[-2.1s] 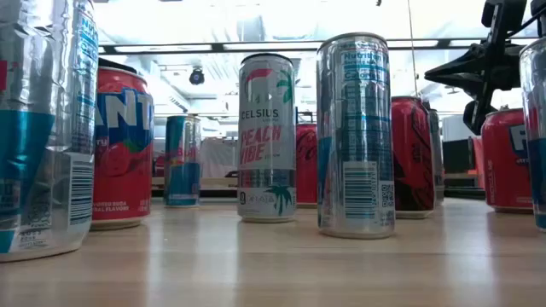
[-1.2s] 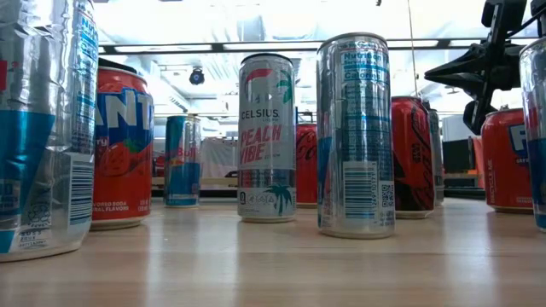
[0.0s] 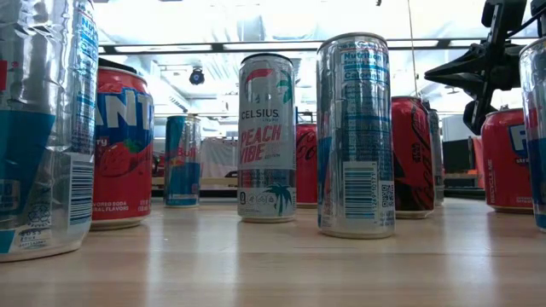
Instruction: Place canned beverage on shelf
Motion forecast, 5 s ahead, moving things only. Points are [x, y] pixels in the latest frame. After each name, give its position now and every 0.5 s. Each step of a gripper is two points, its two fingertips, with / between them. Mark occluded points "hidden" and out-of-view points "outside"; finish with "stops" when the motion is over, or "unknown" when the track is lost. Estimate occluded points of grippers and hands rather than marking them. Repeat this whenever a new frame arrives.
robot's left gripper: [132, 74]/[132, 74] [132, 73]/[132, 73] [132, 73]/[132, 73] [132, 73]/[132, 73] [132, 73]/[132, 73] [132, 36]/[132, 36] [130, 25]/[130, 25] outside outside outside outside
robot's right gripper: [422, 93]/[422, 93] [422, 93]/[422, 93] [422, 93]/[422, 93] [422, 93]/[422, 93] [422, 93]/[422, 93] [422, 93]/[422, 93] [422, 93]/[422, 93] [413, 64]/[413, 64] [397, 45]/[397, 45] [383, 37]/[383, 37] [366, 32]/[366, 32]

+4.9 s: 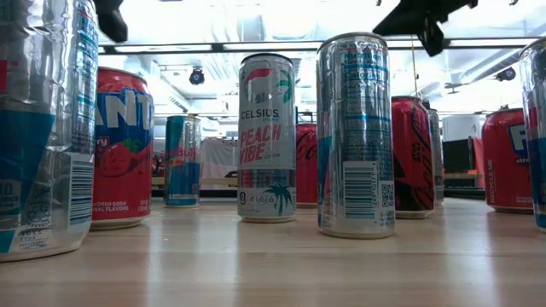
robot's left gripper: outside outside outside outside [198, 1]/[198, 1] stops
robot's right gripper: [370, 34]/[370, 34] [348, 42]/[348, 42] [354, 76]/[354, 76] [363, 92]/[363, 92] [361, 93]/[362, 94] [367, 95]/[363, 96] [381, 103]/[379, 105] [382, 113]/[379, 116] [394, 145]/[386, 143] [391, 155]/[384, 152] [380, 123]/[375, 121]

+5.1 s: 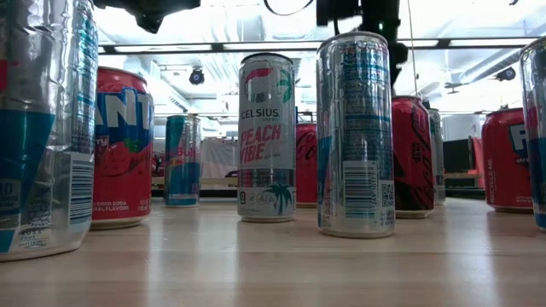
red Coca-Cola can: hidden hidden [277, 36] [252, 84] [246, 114] [252, 128] [254, 131] [254, 132] hidden hidden hidden
robot's left gripper: [199, 2]/[199, 2] [200, 9]/[200, 9] [192, 5]/[192, 5] [180, 7]/[180, 7] [181, 8]/[181, 8] [181, 9]/[181, 9] [181, 12]/[181, 12] [170, 24]/[170, 24] [149, 22]/[149, 22] [145, 19]/[145, 19] [145, 19]/[145, 19]
robot's right gripper: [377, 113]/[373, 111] [340, 54]/[341, 54] [278, 27]/[284, 31] [253, 74]/[259, 72] [246, 100]/[251, 96] [253, 119]/[259, 114] [255, 121]/[262, 116] [254, 121]/[263, 118] [254, 127]/[265, 124] stops

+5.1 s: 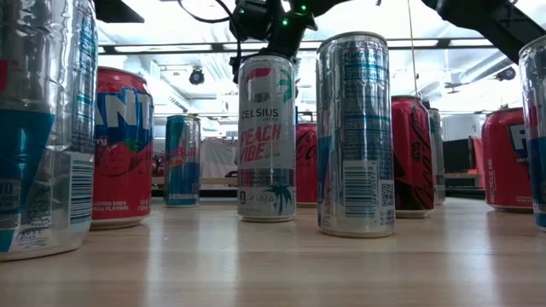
red Coca-Cola can: hidden hidden hidden hidden hidden hidden [254, 143] [251, 144] [247, 144] [247, 144] [241, 144]
robot's right gripper: [251, 128]/[264, 127] [245, 125]/[259, 123] [240, 95]/[254, 96] [266, 100]/[268, 101] [266, 115]/[266, 115] [267, 118]/[267, 118] [245, 110]/[245, 110] [246, 120]/[246, 120] [236, 115]/[236, 115] [257, 110]/[257, 110] [257, 121]/[257, 121]

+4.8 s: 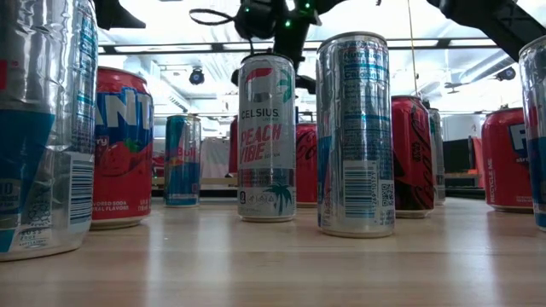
red Coca-Cola can: [247, 144] [232, 143] [232, 143] [220, 143] [204, 143] stops
robot's left gripper: [145, 24]/[145, 24] [145, 24]/[145, 24] [145, 24]/[145, 24] [145, 25]/[145, 25] [159, 19]/[159, 19] [188, 26]/[188, 26] [206, 55]/[206, 55] [220, 62]/[220, 62] [226, 57]/[226, 57] [218, 70]/[221, 68] [203, 94]/[216, 96]
robot's right gripper: [270, 122]/[270, 122] [245, 121]/[245, 121] [254, 121]/[254, 121] [232, 131]/[232, 131] [250, 96]/[250, 96] [287, 50]/[287, 50] [308, 49]/[308, 49] [299, 49]/[299, 49] [297, 71]/[297, 71] [309, 81]/[309, 81] [311, 84]/[311, 84]

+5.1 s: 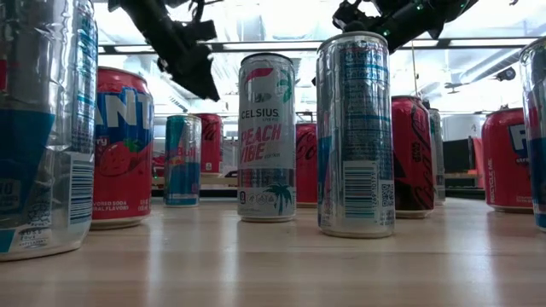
red Coca-Cola can: [204, 143] [204, 143] [203, 144] [197, 145] [191, 146] [185, 147] [178, 148] [172, 149] [171, 149] [169, 149] [166, 149]
robot's left gripper: [205, 98]/[216, 102] [205, 114]/[216, 118] [204, 125]/[216, 131] [194, 128]/[206, 136] [187, 120]/[200, 129] [209, 113]/[221, 113] [194, 132]/[194, 133] [178, 135]/[178, 135] [195, 126]/[195, 126] [183, 125]/[183, 125] [173, 128]/[173, 128]

